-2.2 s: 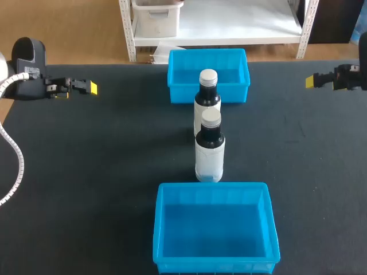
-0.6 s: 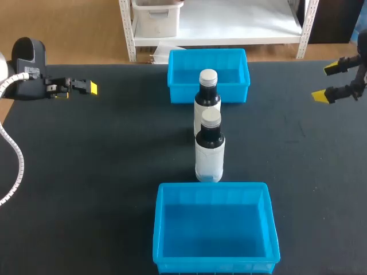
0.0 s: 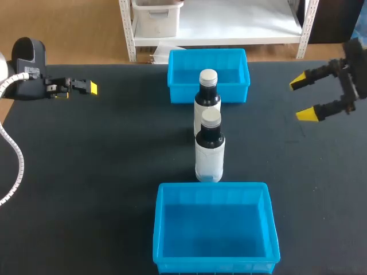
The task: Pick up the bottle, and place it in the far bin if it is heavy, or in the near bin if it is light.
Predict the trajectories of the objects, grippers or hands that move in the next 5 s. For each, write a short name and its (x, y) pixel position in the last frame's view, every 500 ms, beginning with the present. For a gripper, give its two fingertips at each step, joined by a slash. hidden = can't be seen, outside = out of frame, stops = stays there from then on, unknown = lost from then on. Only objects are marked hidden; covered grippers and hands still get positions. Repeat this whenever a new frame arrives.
dark bottle with white label and cap: (210, 147) (210, 147) (210, 147) (210, 147) (210, 147) (210, 147) (210, 147) (210, 147) (210, 145) (209, 134) (206, 138)
robot's right gripper: (297, 115)/(291, 88) (265, 126)/(260, 98) (244, 138)/(241, 109) (226, 142)/(222, 114) (214, 144)/(212, 116) (205, 144)/(204, 118) (205, 144)/(203, 119) (203, 142)/(202, 122) (203, 137)/(202, 125) (204, 122)/(201, 107) (200, 123)/(194, 107)

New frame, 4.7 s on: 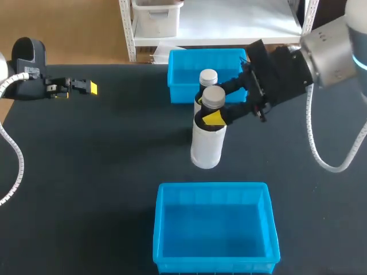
dark bottle with white label and cap: (209, 129) (203, 144) (202, 177) (197, 199) (193, 206) (193, 208) stops
robot's right gripper: (204, 120)/(201, 104) (199, 135)/(192, 119) (200, 170)/(191, 152) (193, 194)/(182, 176) (188, 202)/(179, 185) (188, 203)/(179, 187) (188, 204)/(179, 188) (194, 212)/(176, 179) (221, 185)/(206, 152) (256, 144)/(251, 114) (258, 116)/(256, 90)

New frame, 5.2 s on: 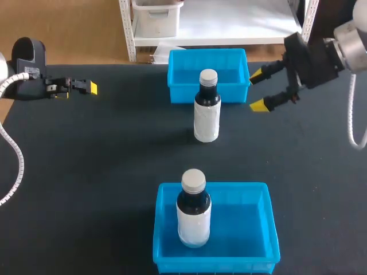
dark bottle with white label and cap: (207, 107) (207, 107) (207, 107) (207, 107) (207, 107) (207, 107) (207, 107) (207, 107) (212, 105) (221, 102) (231, 99)
robot's right gripper: (252, 106)/(250, 82) (240, 101)/(238, 78) (232, 100)/(230, 77) (220, 99)/(219, 76) (211, 100)/(209, 77) (205, 102)/(202, 79) (203, 100)/(201, 83) (202, 97)/(200, 86) (203, 90)/(202, 80) (216, 73)/(212, 61) (227, 86)/(221, 73)

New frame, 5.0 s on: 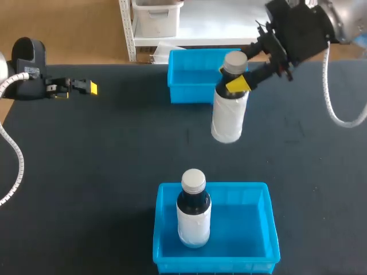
dark bottle with white label and cap: (231, 99) (243, 140) (248, 176) (246, 193) (241, 202) (241, 205) stops
robot's right gripper: (227, 86)/(221, 73) (242, 126)/(234, 110) (246, 168)/(237, 151) (244, 190)/(236, 172) (240, 196)/(231, 179) (240, 199)/(230, 182) (239, 203)/(230, 186) (240, 204)/(230, 187) (254, 206)/(233, 171) (289, 159)/(278, 129) (276, 124)/(279, 102)

